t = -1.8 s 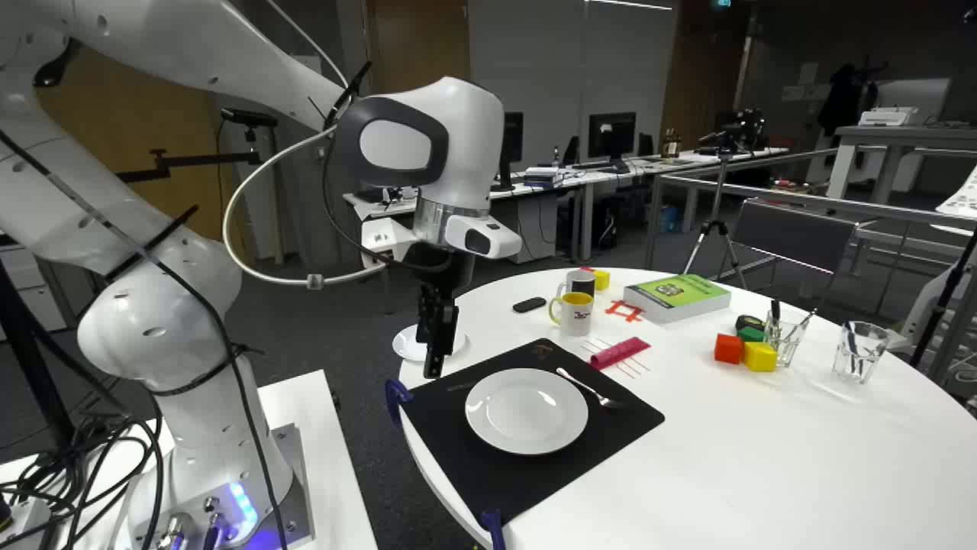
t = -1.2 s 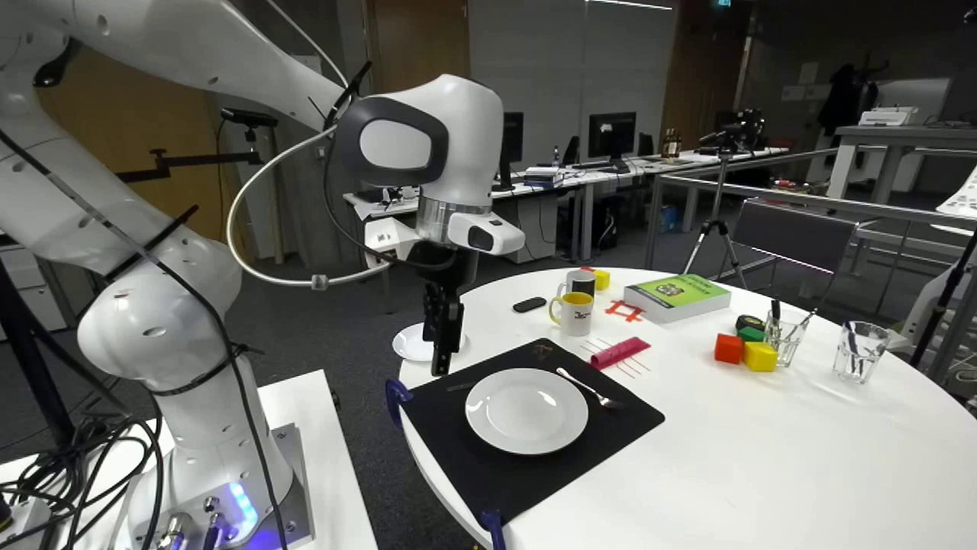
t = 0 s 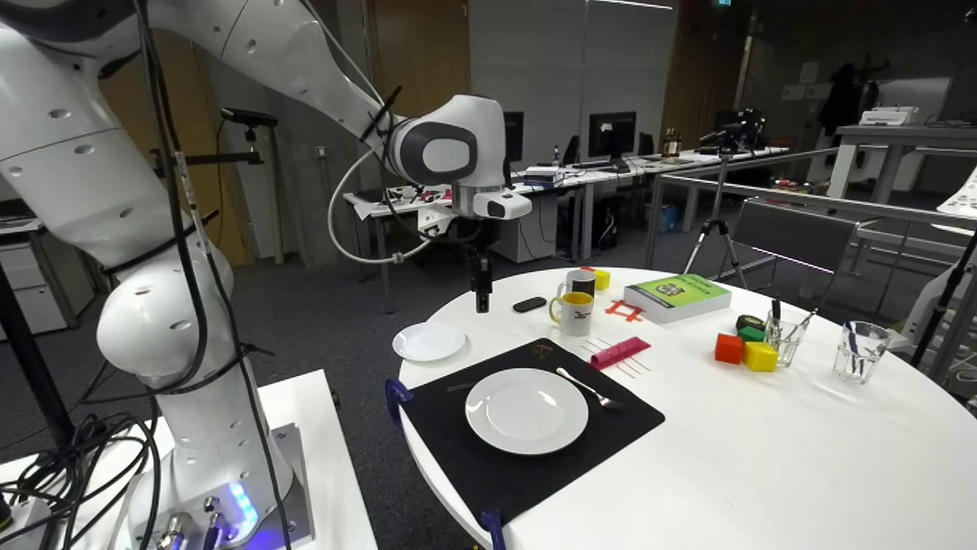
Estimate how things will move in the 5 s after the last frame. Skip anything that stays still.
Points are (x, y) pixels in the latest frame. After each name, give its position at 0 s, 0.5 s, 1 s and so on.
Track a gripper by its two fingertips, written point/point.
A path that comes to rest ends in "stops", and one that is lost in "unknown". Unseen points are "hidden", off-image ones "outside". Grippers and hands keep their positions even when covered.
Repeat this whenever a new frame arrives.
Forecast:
gripper: (485, 312)/(479, 292) (483, 309)/(477, 289) (473, 318)/(473, 299) (443, 334)/(453, 317) (454, 344)/(462, 325) (456, 352)/(464, 333) (455, 356)/(463, 337) (454, 373)/(461, 354) (462, 381)/(469, 361) stops

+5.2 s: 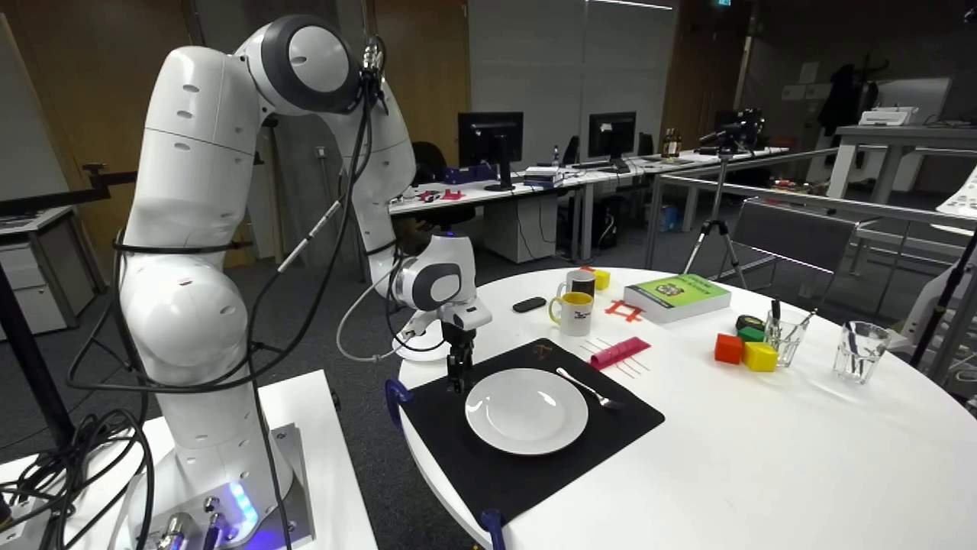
silver table knife: (488, 376) (488, 376) (488, 376) (490, 376) (492, 375) (495, 370) (498, 354) (491, 344) (475, 344) stops
gripper: (461, 391)/(469, 368) (463, 395)/(472, 372) (465, 394)/(471, 377) (469, 386)/(470, 381) (468, 385)/(470, 381) (471, 375)/(471, 371) (474, 359)/(473, 356) (468, 351)/(467, 349) (450, 351)/(448, 349) stops

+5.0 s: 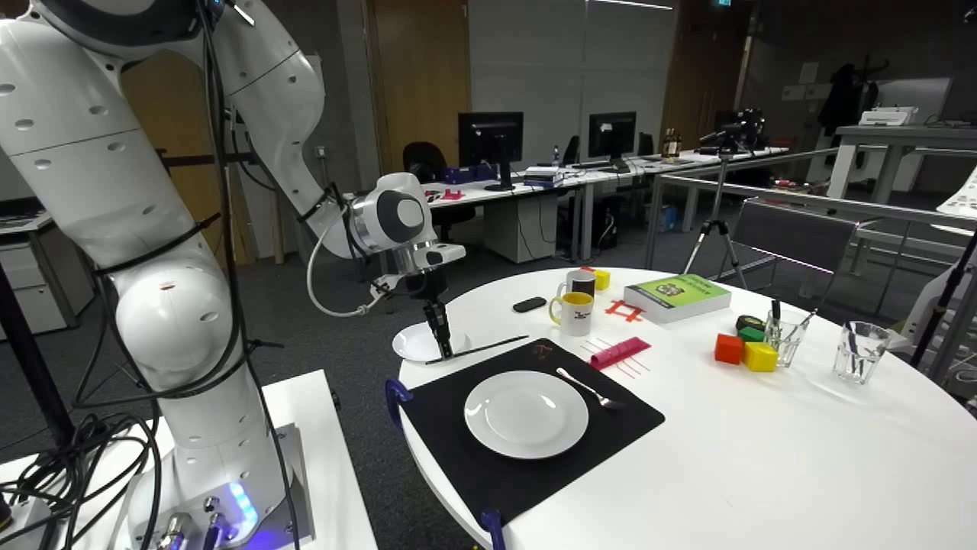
silver table knife: (478, 348) (479, 348) (490, 350) (512, 377) (534, 405) (554, 432) (550, 444) (554, 445) (565, 444) (572, 443) (589, 440)
gripper: (451, 357)/(449, 355) (451, 357)/(449, 355) (462, 358)/(461, 355) (486, 370)/(484, 367) (511, 403)/(508, 399) (524, 452)/(519, 447) (520, 462)/(515, 456) (525, 463)/(520, 457) (544, 464)/(537, 459) (550, 464)/(543, 458) (568, 469)/(561, 463)

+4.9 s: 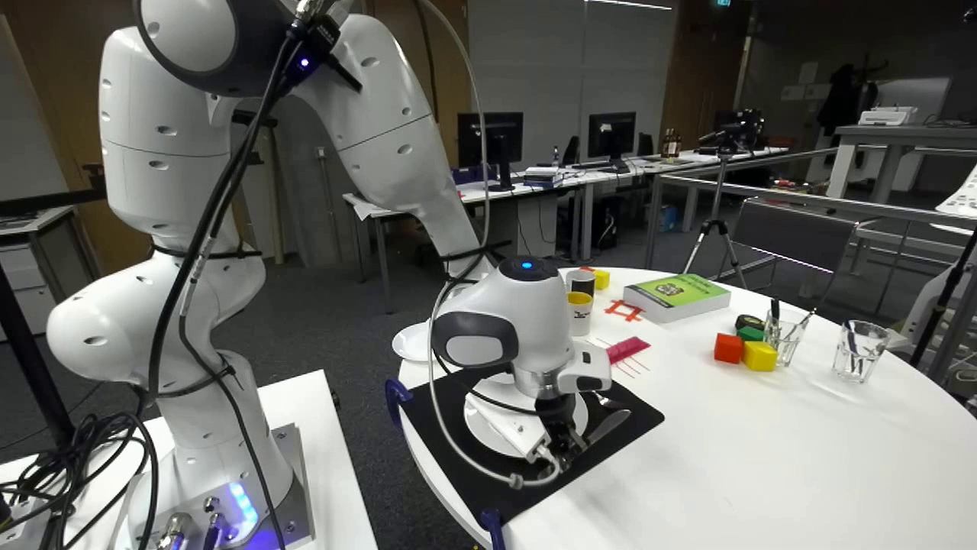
gripper: (564, 467)/(558, 461) (575, 475)/(568, 468) (574, 473)/(567, 467) (575, 470)/(568, 464) (574, 468)/(568, 461) (573, 472)/(567, 466) (573, 472)/(567, 465) (583, 479)/(564, 460) (594, 485)/(558, 449) (596, 486)/(560, 450) (615, 471)/(579, 437)

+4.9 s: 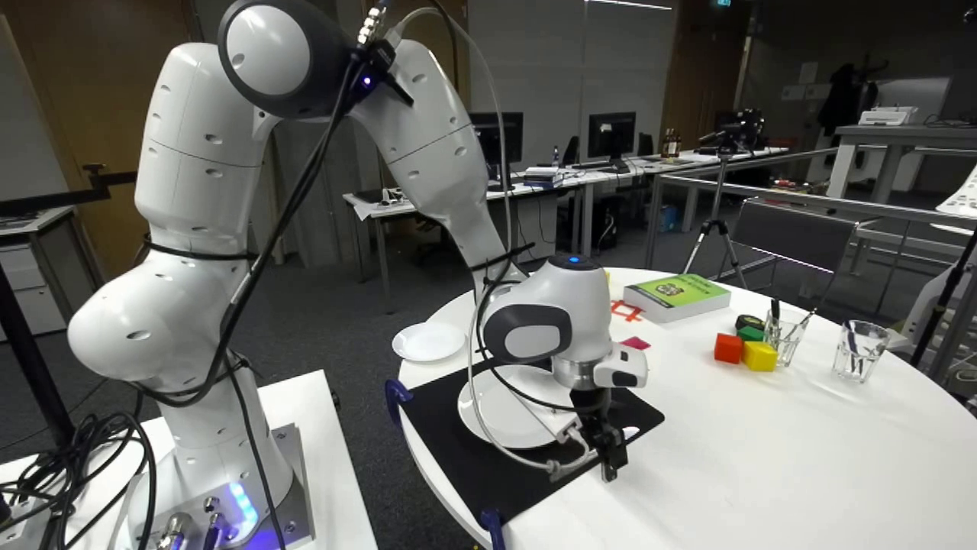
gripper: (609, 479)/(573, 445) (623, 443)/(589, 412) (625, 398)/(602, 369) (612, 363)/(602, 336) (600, 357)/(603, 331) (588, 362)/(604, 340) (587, 359)/(603, 337) (585, 370)/(610, 349) (590, 373)/(616, 352) (584, 372)/(609, 351) (583, 380)/(607, 360)

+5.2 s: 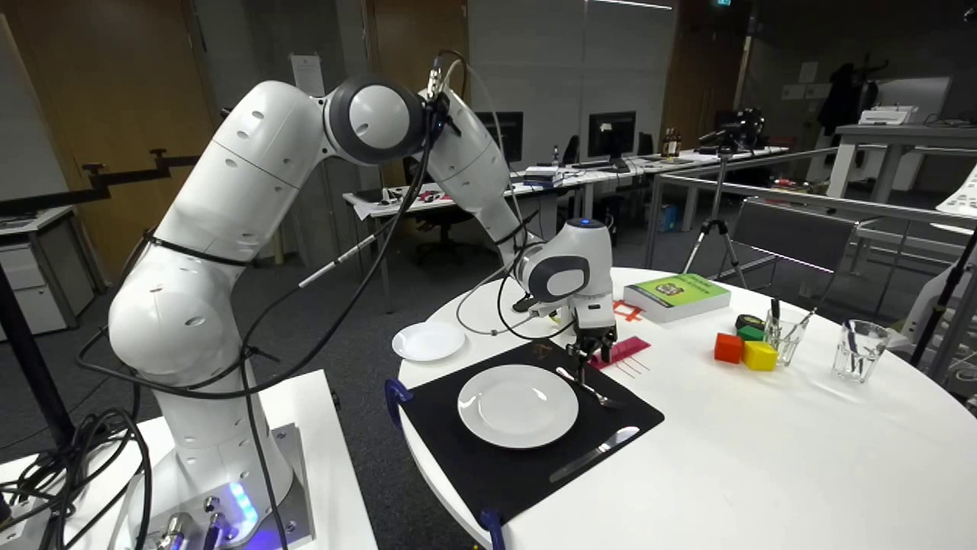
small silver spoon: (588, 388) (588, 388) (588, 388) (588, 388) (590, 386) (592, 384) (594, 380) (595, 363) (582, 342) (561, 328) (539, 322)
gripper: (583, 383)/(606, 362) (580, 388)/(604, 368) (579, 390)/(602, 371) (581, 394)/(602, 375) (586, 395)/(600, 381) (595, 387)/(597, 385) (596, 385)/(597, 384) (598, 366)/(599, 364) (587, 342)/(587, 341) (565, 329)/(565, 328) (536, 323)/(536, 322)

